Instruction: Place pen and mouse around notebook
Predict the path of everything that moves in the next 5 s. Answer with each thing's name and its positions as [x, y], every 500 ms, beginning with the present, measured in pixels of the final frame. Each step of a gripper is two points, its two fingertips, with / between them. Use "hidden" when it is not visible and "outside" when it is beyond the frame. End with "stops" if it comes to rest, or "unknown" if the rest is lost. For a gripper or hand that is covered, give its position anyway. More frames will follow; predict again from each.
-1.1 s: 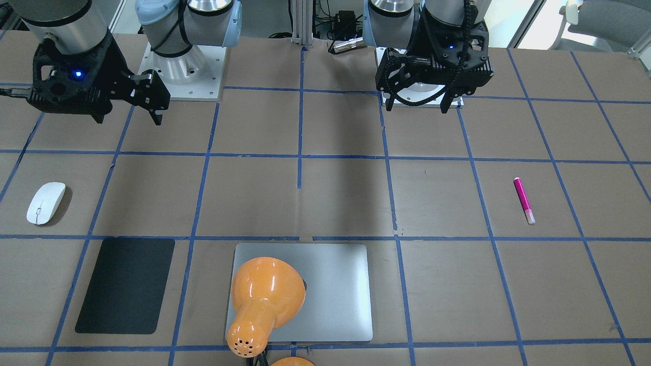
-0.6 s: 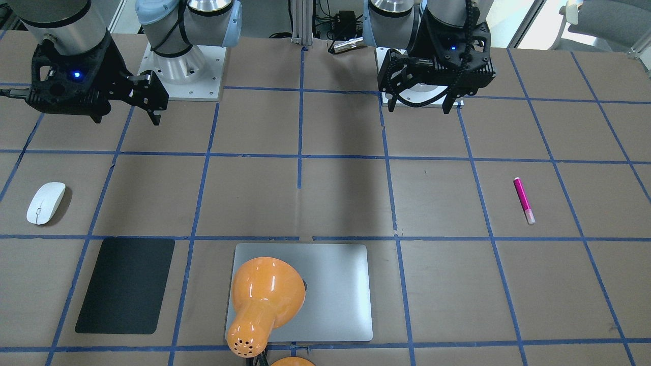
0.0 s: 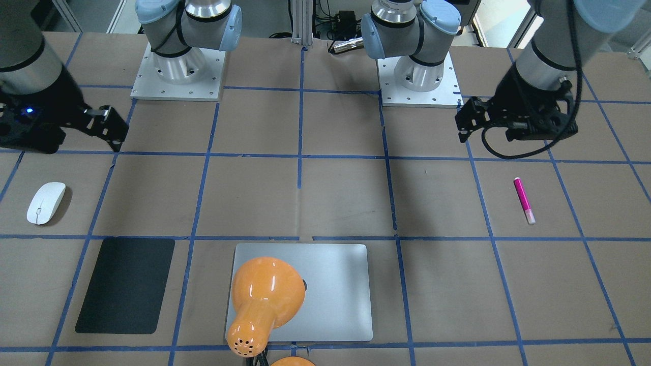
pink pen: [524, 200] [524, 200] [524, 200] [524, 200] [524, 200] [503, 194] [478, 188] [443, 183] [402, 182] [360, 185] [318, 187]
white computer mouse: [46, 202] [46, 202] [46, 202] [46, 202] [46, 202] [46, 202] [46, 202] [46, 202] [50, 209] [56, 223] [63, 237]
robot's left gripper: [505, 138]/[462, 138] [544, 176]/[507, 175] [543, 192]/[511, 190] [536, 200]/[507, 199] [528, 206]/[512, 205] [522, 204]/[517, 204] [489, 191]/[485, 193] [438, 186]/[435, 189] [374, 183]/[371, 188] [328, 181]/[326, 186] [315, 188]/[314, 193]
robot's right gripper: [118, 148]/[65, 141] [31, 193]/outside [27, 215]/outside [41, 213]/[4, 204] [53, 213]/[17, 207] [58, 211]/[23, 205] [62, 210]/[28, 203] [58, 209]/[35, 205] [56, 209]/[33, 205] [54, 212]/[30, 208] [75, 242]/[48, 238]

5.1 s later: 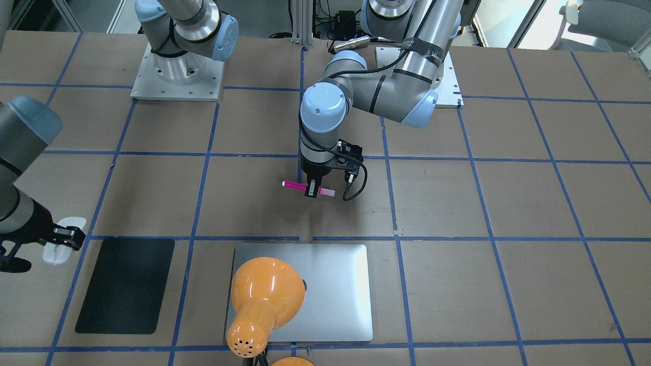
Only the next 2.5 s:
white computer mouse: [64, 240] [99, 283] [118, 289] [123, 289] stops
robot's left gripper: [313, 188]/[312, 193] [307, 189]/[306, 194] [305, 190]/[304, 196] [311, 174]/[300, 202] [357, 144]/[332, 170] [404, 115]/[364, 127]
robot's right gripper: [82, 251]/[54, 248] [111, 290]/[84, 288] [136, 293]/[110, 290] [143, 289]/[103, 284] [131, 272]/[88, 268] [133, 201]/[84, 196]

